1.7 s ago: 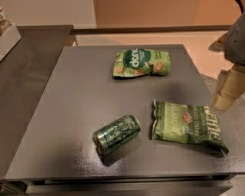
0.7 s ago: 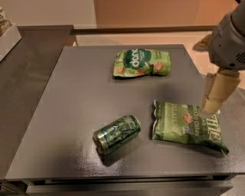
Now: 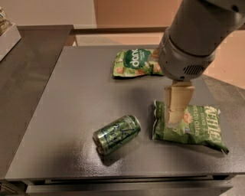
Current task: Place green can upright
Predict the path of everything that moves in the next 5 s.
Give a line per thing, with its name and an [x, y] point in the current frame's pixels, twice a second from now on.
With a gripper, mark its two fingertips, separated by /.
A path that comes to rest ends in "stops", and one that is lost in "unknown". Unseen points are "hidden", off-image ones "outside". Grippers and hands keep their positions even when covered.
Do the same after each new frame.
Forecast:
green soda can: [117, 135] [117, 135] [117, 135] [117, 135] [117, 135] [110, 129] [103, 124] [95, 116] [85, 103] [81, 99] [77, 95]
robot gripper with beige fingers: [172, 126]/[152, 56] [153, 136]/[131, 69] [144, 145]/[123, 81] [140, 153]/[119, 93] [136, 162]/[116, 105] [127, 150]/[110, 105] [118, 139]/[103, 104] [109, 126]/[94, 100] [101, 113]/[80, 86] [98, 108]/[76, 82] [95, 103]/[71, 78]

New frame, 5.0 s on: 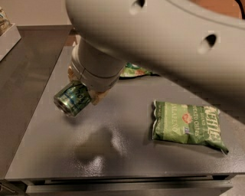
green soda can: [77, 95] [79, 89] [83, 81] [86, 73] [86, 66] [84, 62] [82, 61] [82, 59] [79, 57] [77, 57] [78, 60]
robot gripper with beige fingers: [95, 103]/[71, 78] [96, 96]/[70, 73] [90, 81]/[80, 69] [79, 63]/[94, 65] [73, 55]/[97, 59] [69, 52]/[94, 52] [66, 52]/[92, 50] [66, 51]/[92, 48] [64, 49]/[88, 46] [61, 50]/[87, 45] [61, 55]/[88, 48]

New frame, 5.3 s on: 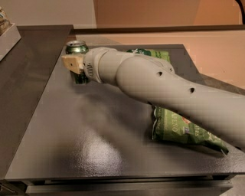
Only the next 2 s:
green soda can: [79, 62] [84, 68] [86, 72] [86, 76] [87, 79]
robot gripper with beige fingers: [62, 60]/[89, 52] [68, 66]/[94, 56] [70, 70]/[96, 60] [71, 74]/[97, 64] [72, 78]/[97, 68]

